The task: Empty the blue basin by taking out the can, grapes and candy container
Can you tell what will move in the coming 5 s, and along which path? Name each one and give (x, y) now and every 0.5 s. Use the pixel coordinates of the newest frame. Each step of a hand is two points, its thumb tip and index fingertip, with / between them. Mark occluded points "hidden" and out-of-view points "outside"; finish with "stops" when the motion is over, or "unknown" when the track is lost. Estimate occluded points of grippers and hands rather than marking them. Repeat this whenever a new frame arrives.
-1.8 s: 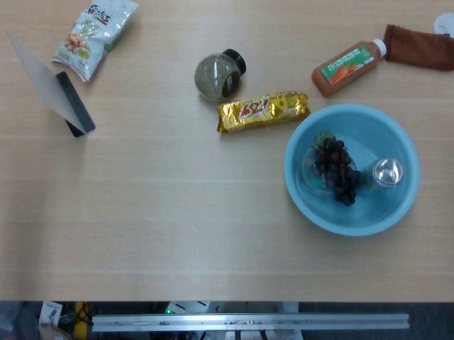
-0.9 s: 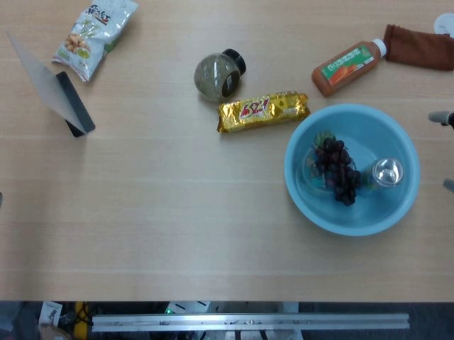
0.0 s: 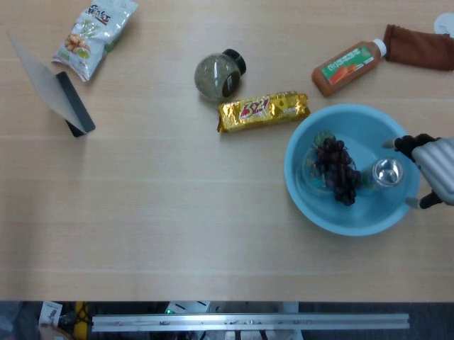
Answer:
blue drink can: (381, 174) (381, 174) (381, 174) (379, 174) (382, 167) (408, 124) (424, 94) (420, 95) (416, 105) (417, 111) (416, 110)
five-fingered robot hand: (407, 201)/(384, 144) (399, 196)/(380, 142) (392, 193)/(376, 153) (388, 190)/(375, 156) (389, 183)/(377, 147) (420, 141)/(412, 100) (438, 111)/(433, 69) (430, 108)/(427, 70) (424, 118)/(421, 80) (424, 124)/(421, 87) (428, 120)/(421, 78)

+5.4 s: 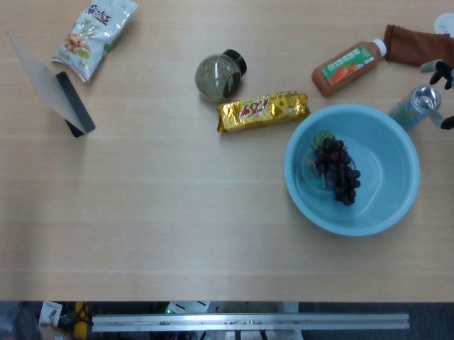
bunch of dark grapes: (337, 168) (337, 168) (337, 168) (337, 168) (337, 168) (335, 169) (336, 171) (334, 171) (332, 153) (330, 116) (312, 87)
five-fingered robot hand: (433, 115)/(421, 69) (409, 141)/(382, 86) (378, 172)/(336, 121) (360, 182)/(316, 140) (351, 181)/(315, 142) (343, 174)/(316, 144) (339, 170)/(319, 148) (341, 169)/(322, 146) (347, 156)/(327, 131) (348, 126)/(328, 98) (327, 97)/(311, 67)

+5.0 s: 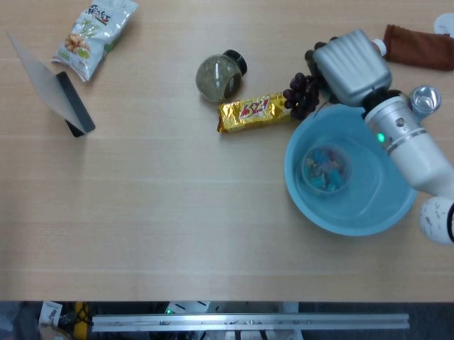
bunch of dark grapes: (312, 87) (268, 99) (275, 116) stops
five-fingered robot hand: (327, 97)/(311, 67) (282, 103)/(264, 72) (294, 132)/(244, 64) (344, 173)/(295, 112) (353, 191)/(306, 134) (353, 196)/(308, 144) (346, 196)/(302, 142) (341, 198)/(298, 145) (340, 199)/(297, 147) (341, 197)/(303, 149) (342, 193)/(309, 147)

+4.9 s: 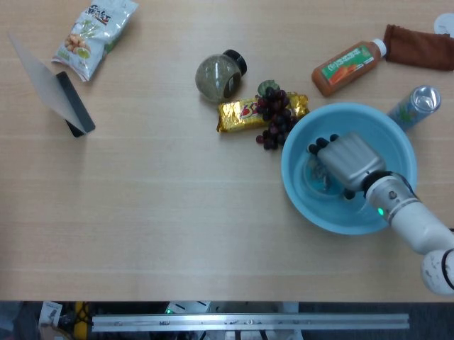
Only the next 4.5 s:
clear round candy container: (327, 174) (323, 161) (278, 156) (242, 166) (229, 174) (230, 170) (232, 166) stops
five-fingered robot hand: (343, 195)/(309, 150) (341, 184)/(307, 134) (301, 179)/(262, 126) (264, 185)/(225, 135) (249, 192)/(210, 146) (248, 190)/(206, 138) (267, 174)/(223, 114) (329, 149)/(300, 77) (408, 159)/(399, 80) outside

